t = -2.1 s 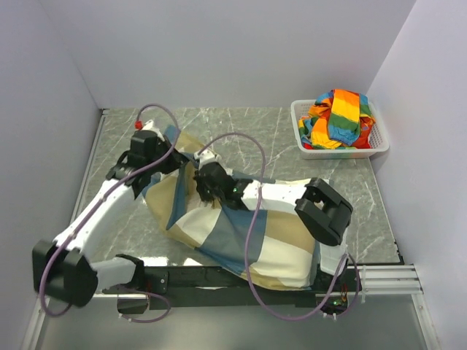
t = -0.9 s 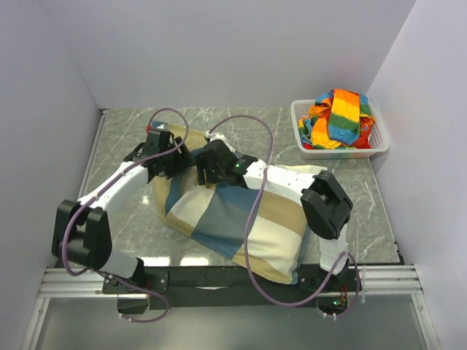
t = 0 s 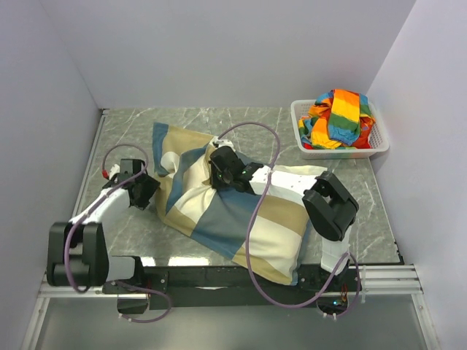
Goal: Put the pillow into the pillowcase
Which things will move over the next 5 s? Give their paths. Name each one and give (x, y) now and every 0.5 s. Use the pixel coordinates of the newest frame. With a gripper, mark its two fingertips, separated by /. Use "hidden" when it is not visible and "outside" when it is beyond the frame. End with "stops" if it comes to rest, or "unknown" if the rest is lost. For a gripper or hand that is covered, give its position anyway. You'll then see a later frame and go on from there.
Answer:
checked pillowcase with pillow: (233, 203) (233, 203) (228, 204) (223, 204) (220, 204) (221, 203) (221, 203) (219, 203) (217, 203) (217, 203) (185, 191)
robot's left gripper: (149, 201)/(158, 187) (146, 183)/(146, 183) (126, 196)/(135, 182) (157, 194)/(171, 184) (164, 197)/(171, 192) (164, 186)/(164, 186) (165, 200)/(177, 192) (173, 205)/(173, 205) (177, 218)/(177, 218) stops
robot's right gripper: (212, 182)/(212, 182) (215, 179)/(215, 179) (215, 177)/(215, 177) (194, 148)/(204, 144) (191, 156)/(196, 152) (196, 143)/(196, 143) (206, 141)/(206, 141) (214, 146)/(214, 146) (246, 147)/(268, 146) (271, 200)/(292, 206) (233, 157)/(250, 159)

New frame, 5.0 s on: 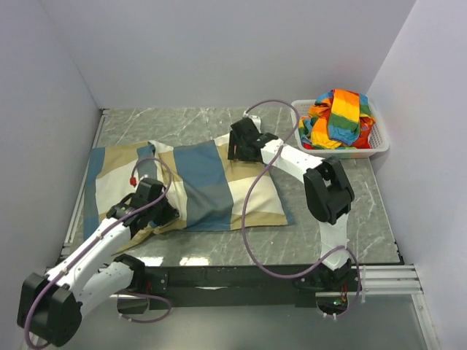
checked pillowcase with pillow: (182, 190) (195, 188) (193, 184) stops
robot's left gripper: (179, 214)/(179, 214) (205, 206)/(208, 205) (172, 191)/(175, 189) (158, 182)/(167, 172) (165, 176)/(171, 170) (177, 180)/(177, 179) (191, 176)/(191, 176) (153, 163)/(160, 157) (158, 161)/(163, 157) (168, 158)/(168, 158) (176, 168)/(176, 168)
robot's right gripper: (233, 156)/(251, 158) (233, 142)/(253, 143) (198, 180)/(213, 175) (181, 176)/(192, 171) (194, 171)/(194, 171) (189, 165)/(189, 165) (188, 164)/(188, 164) (187, 164)/(187, 164) (187, 163)/(187, 163) (181, 159)/(181, 159) (176, 160)/(176, 160)

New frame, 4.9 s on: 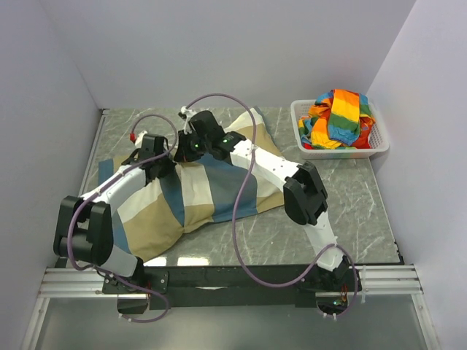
robot's left gripper: (172, 168)/(172, 168) (181, 165)/(183, 164) (157, 163)/(163, 157) (160, 157)/(160, 157) (170, 151)/(174, 144) (167, 153)/(175, 142) (168, 135)/(171, 131) (167, 139)/(172, 131) (144, 126)/(152, 116) (156, 135)/(163, 126) (159, 135)/(166, 128)
robot's right gripper: (175, 159)/(175, 159) (183, 160)/(183, 160) (178, 150)/(178, 150) (174, 154)/(174, 154) (170, 170)/(170, 170) (170, 169)/(170, 169) (166, 170)/(166, 170) (157, 178)/(161, 176) (167, 164)/(185, 157) (204, 233)/(217, 225) (200, 227)/(213, 219)

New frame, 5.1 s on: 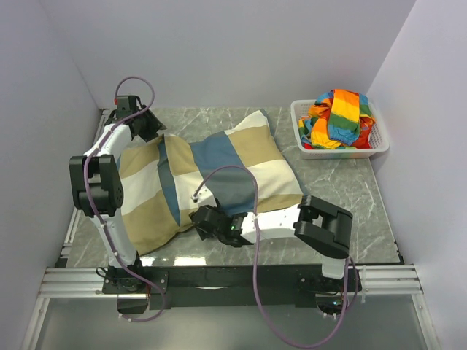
checked pillowcase with pillow: (200, 183) (201, 183) (202, 189) (202, 187) (201, 182) (201, 177) (201, 177) (204, 174) (199, 171) (196, 171) (194, 170)
robot's left gripper: (159, 135)/(166, 128) (163, 132)/(164, 132) (155, 134)/(155, 134) (143, 145)/(145, 142) (140, 153)/(148, 144) (161, 167)/(173, 159) (169, 167)/(169, 167) (164, 147)/(164, 147) (147, 159)/(147, 159) (149, 162)/(149, 162) (139, 147)/(139, 147)
robot's right gripper: (200, 226)/(213, 218) (210, 222)/(210, 222) (211, 237)/(211, 237) (196, 223)/(196, 223) (195, 227)/(198, 225) (236, 162)/(250, 163) (267, 156)/(284, 161) (266, 160)/(283, 167) (275, 170)/(286, 178) (267, 174)/(269, 176) (287, 105)/(287, 105)

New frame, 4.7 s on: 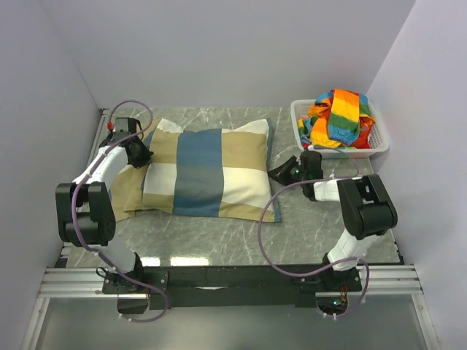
checked pillowcase with pillow: (196, 171) (193, 170) (190, 169) (189, 169) (189, 169) (189, 169) (189, 169) (190, 165) (192, 158) (194, 154) (208, 159)
robot's left gripper: (149, 161)/(149, 161) (139, 145)/(139, 145) (141, 148)/(141, 148) (141, 147)/(141, 147) (142, 147)/(142, 147) (142, 147)/(142, 147) (142, 147)/(142, 147) (141, 147)/(141, 147) (135, 122)/(135, 122) (121, 123)/(121, 123) (152, 152)/(152, 152)
robot's right gripper: (268, 173)/(268, 173) (284, 116)/(286, 117) (261, 173)/(266, 176) (256, 174)/(260, 178) (255, 173)/(257, 177) (254, 168)/(256, 172) (256, 169)/(256, 169) (271, 145)/(271, 145) (267, 153)/(267, 153) (269, 151)/(269, 151) (287, 160)/(287, 160)

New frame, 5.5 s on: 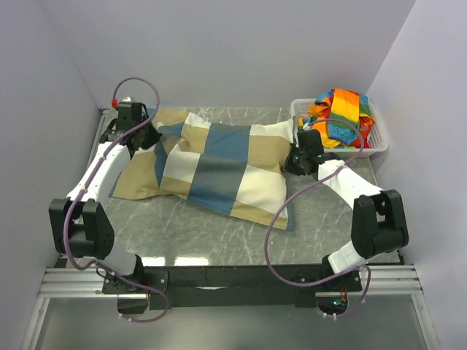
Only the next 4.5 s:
checked pillowcase with pillow: (209, 166) (211, 167) (212, 168) (213, 168) (213, 168) (213, 168) (210, 169) (203, 169) stops
robot's left gripper: (161, 138)/(161, 138) (180, 163)/(182, 161) (172, 162)/(182, 153) (164, 158)/(178, 148) (174, 162)/(187, 156) (182, 155)/(186, 153) (166, 157)/(166, 157) (161, 168)/(162, 167) (143, 150)/(164, 136) (167, 169)/(191, 162)
robot's right gripper: (283, 169)/(283, 169) (266, 156)/(275, 158) (231, 154)/(240, 154) (199, 167)/(208, 167) (199, 167)/(207, 166) (200, 167)/(209, 167) (204, 165)/(212, 165) (213, 171)/(222, 171) (232, 157)/(254, 157) (265, 181)/(287, 183)

